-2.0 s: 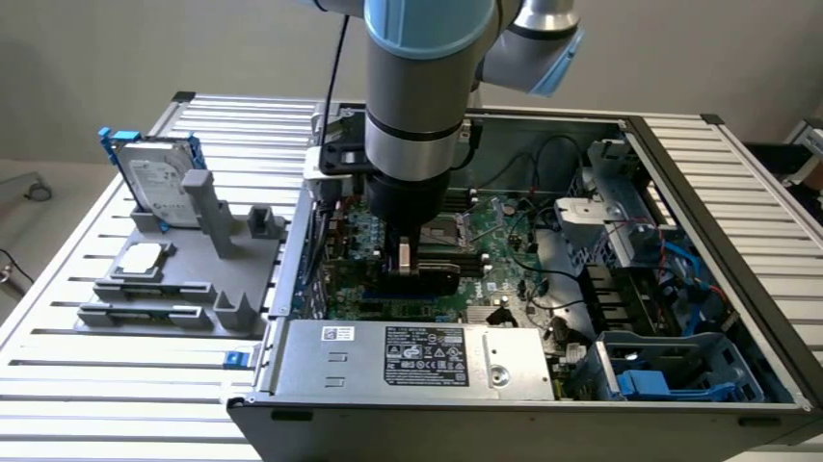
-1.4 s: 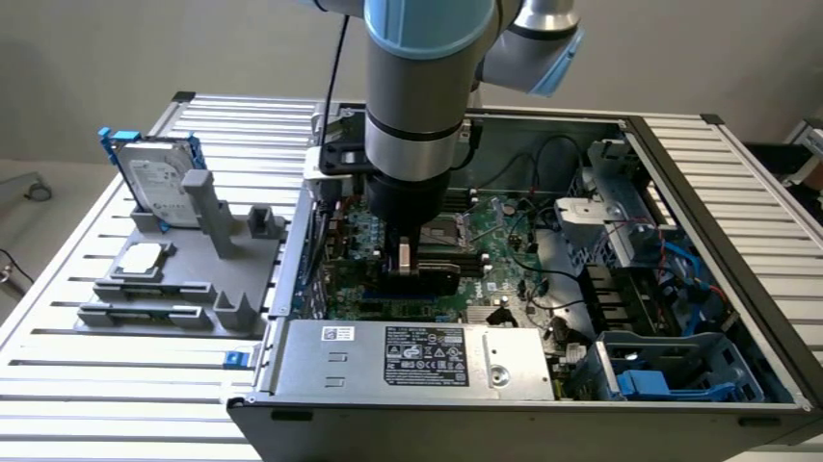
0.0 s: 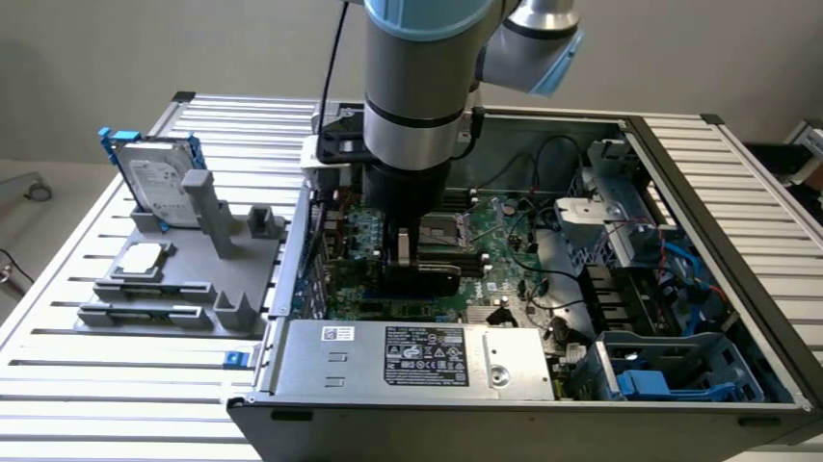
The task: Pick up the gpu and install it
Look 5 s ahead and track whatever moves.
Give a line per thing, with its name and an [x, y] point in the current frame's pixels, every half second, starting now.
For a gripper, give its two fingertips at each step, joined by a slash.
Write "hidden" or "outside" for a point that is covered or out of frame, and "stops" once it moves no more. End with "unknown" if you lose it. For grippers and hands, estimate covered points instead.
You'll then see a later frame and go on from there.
gripper: [394, 253]/[395, 279] [394, 246]/[396, 273] [395, 242]/[396, 265] [396, 249]/[396, 256] stops

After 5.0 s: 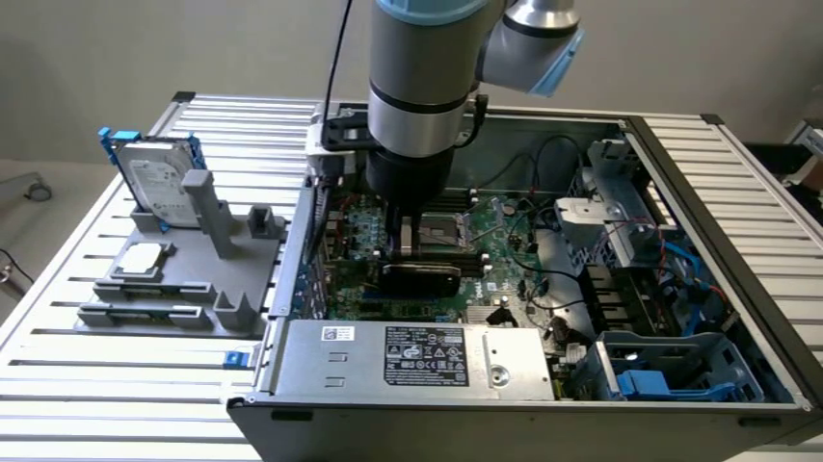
gripper: [397, 258]/[397, 259] [396, 259]/[396, 259] [396, 257]/[397, 257] [392, 246]/[392, 247] [377, 244]/[377, 245] [362, 244]/[362, 245] [351, 245]/[351, 245] [346, 247]/[346, 248] [344, 250]/[344, 251] [341, 248]/[341, 249] [338, 247]/[338, 247]

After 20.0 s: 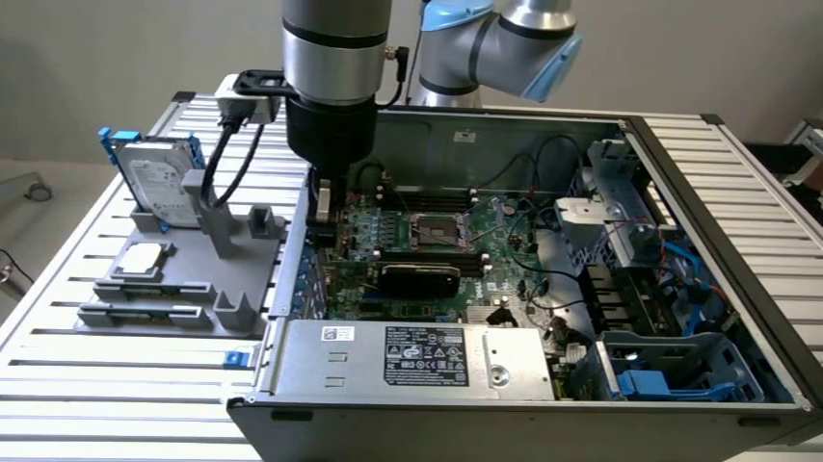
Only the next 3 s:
gripper: [327, 244]/[327, 245] [328, 244]/[327, 244] [328, 239]/[328, 239] [340, 238]/[340, 239] [361, 240]/[361, 241] [383, 239]/[383, 240] [404, 228]/[404, 229]

